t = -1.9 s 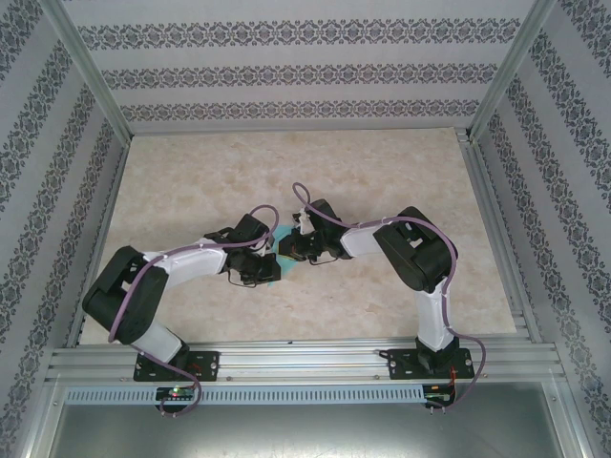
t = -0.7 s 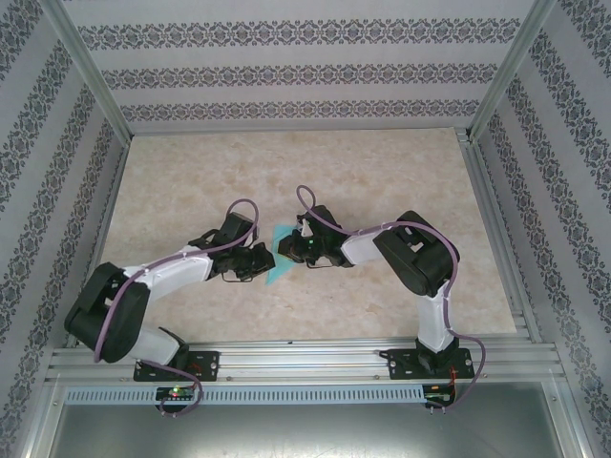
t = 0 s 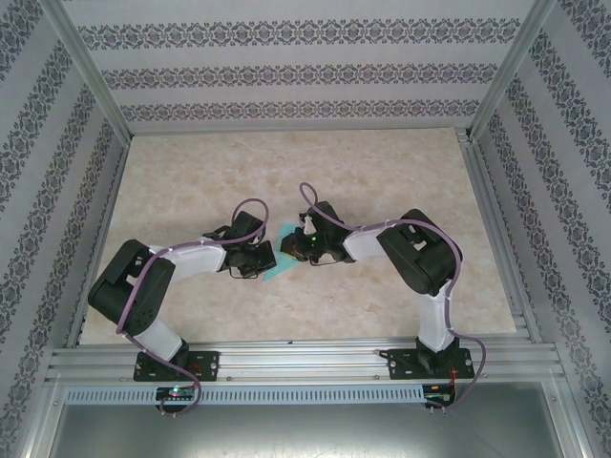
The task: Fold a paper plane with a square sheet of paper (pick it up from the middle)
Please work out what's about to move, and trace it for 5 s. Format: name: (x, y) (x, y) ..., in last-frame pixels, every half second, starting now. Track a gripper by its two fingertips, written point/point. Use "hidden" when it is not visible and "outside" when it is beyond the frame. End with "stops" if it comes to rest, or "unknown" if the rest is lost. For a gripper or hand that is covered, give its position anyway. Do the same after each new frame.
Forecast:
robot's left gripper: (271, 266)/(272, 266) (272, 266)/(272, 266) (271, 266)/(272, 266) (272, 266)/(272, 266) (273, 267)/(273, 267) (279, 275)/(280, 274) (277, 268)/(281, 266) (279, 280)/(281, 279) (269, 287)/(271, 287) (259, 291)/(262, 291) (275, 288)/(277, 287)
robot's right gripper: (281, 249)/(284, 251) (283, 243)/(284, 244) (285, 247)/(286, 248) (299, 228)/(301, 229) (306, 215)/(308, 217) (287, 246)/(289, 247) (290, 251)/(292, 251) stops

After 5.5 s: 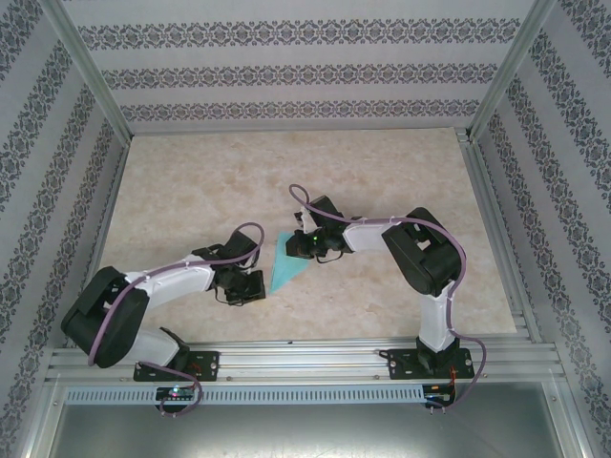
robot's left gripper: (261, 298)/(263, 298) (256, 280)/(260, 279) (259, 267)/(263, 265) (262, 254)/(271, 250) (266, 260)/(279, 256) (270, 265)/(284, 262) (272, 269)/(283, 267) (272, 269)/(280, 268) stops
robot's right gripper: (288, 253)/(290, 253) (286, 262)/(288, 262) (283, 253)/(287, 253) (295, 252)/(301, 253) (305, 259)/(312, 262) (304, 263)/(312, 266) (304, 265)/(312, 268) (299, 262)/(304, 265) (292, 256)/(300, 260) (287, 252)/(295, 256) (294, 247)/(304, 250)

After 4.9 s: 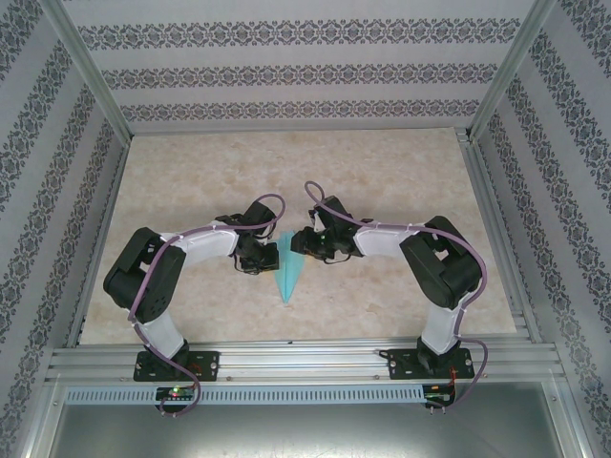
turquoise folded paper: (288, 262) (288, 262) (287, 263) (287, 263) (287, 263) (287, 263) (292, 259) (320, 246) (316, 249) (295, 261) (284, 267)
robot's left gripper: (271, 270)/(275, 269) (271, 270)/(275, 269) (271, 270)/(275, 269) (271, 270)/(274, 269) (271, 269)/(274, 269) (269, 271)/(273, 270) (261, 264)/(268, 262) (244, 252)/(253, 249) (224, 251)/(235, 246) (206, 259)/(220, 251) (212, 266)/(227, 258)
robot's right gripper: (293, 248)/(302, 251) (291, 249)/(301, 252) (286, 248)/(294, 252) (284, 255)/(293, 259) (285, 261)/(292, 265) (279, 260)/(284, 263) (290, 260)/(291, 261) (319, 240)/(320, 240) (321, 235)/(322, 235) (291, 257)/(296, 255) (263, 261)/(283, 260)

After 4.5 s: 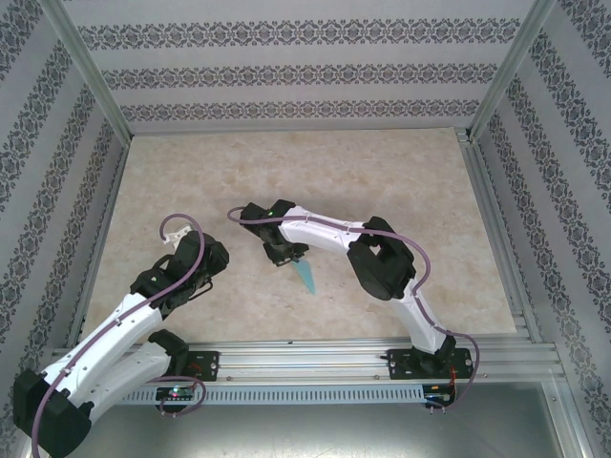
turquoise folded paper: (295, 261) (284, 267) (274, 267) (279, 266) (282, 266) (282, 266) (282, 264) (282, 261) (281, 258) (279, 256) (278, 255)
robot's left gripper: (206, 259)/(220, 251) (212, 266)/(227, 258) (220, 268)/(235, 260) (234, 267)/(250, 261) (256, 268)/(270, 261) (268, 264)/(276, 259) (275, 255)/(276, 254) (272, 252)/(273, 251) (272, 252)/(273, 251) (272, 252)/(272, 251) (246, 254)/(262, 243)
robot's right gripper: (290, 257)/(296, 255) (263, 261)/(283, 259) (263, 247)/(272, 248) (280, 259)/(284, 260) (284, 259)/(288, 261) (283, 259)/(287, 261) (291, 246)/(300, 249) (284, 280)/(296, 271) (280, 281)/(288, 271) (287, 274)/(287, 273) (286, 273)/(286, 273)

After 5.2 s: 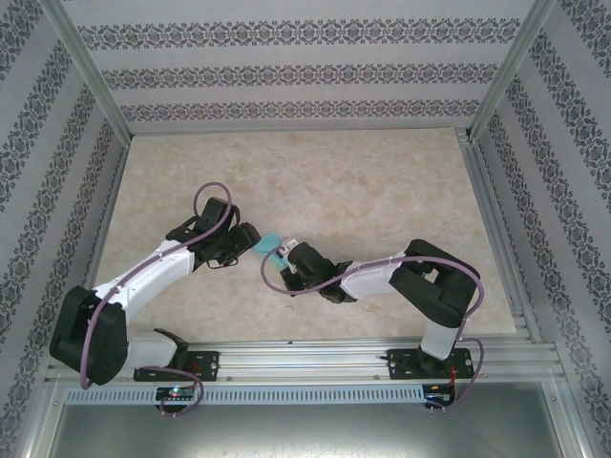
turquoise folded paper: (277, 254) (280, 250) (280, 251) (283, 250) (286, 249) stops
robot's left gripper: (239, 251)/(255, 239) (240, 255)/(256, 243) (254, 254)/(268, 245) (271, 255)/(283, 246) (279, 253)/(290, 245) (287, 249)/(298, 241) stops
robot's right gripper: (285, 271)/(286, 271) (286, 267)/(286, 267) (285, 264)/(285, 264) (288, 262)/(288, 263) (291, 260)/(291, 260) (292, 259)/(292, 260) (292, 259)/(292, 259) (298, 263)/(300, 265) (302, 268)/(305, 270) (294, 260)/(301, 262) (295, 270)/(298, 271)

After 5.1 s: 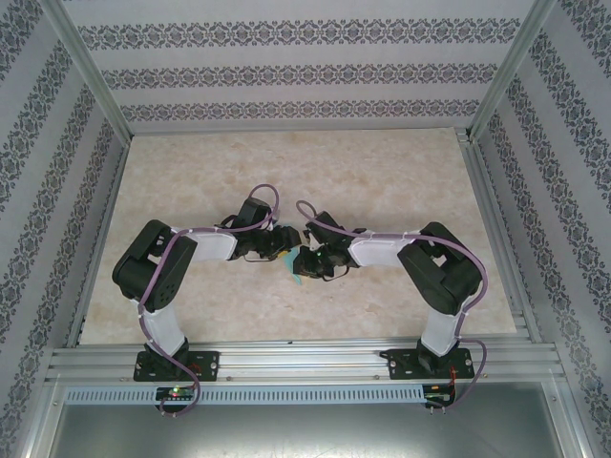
robot's right gripper: (295, 273)/(298, 273) (299, 281)/(302, 281) (290, 261)/(291, 261) (288, 272)/(289, 273) (296, 284)/(298, 285) (289, 269)/(292, 270) (288, 272)/(290, 272) (291, 275)/(291, 275) stops

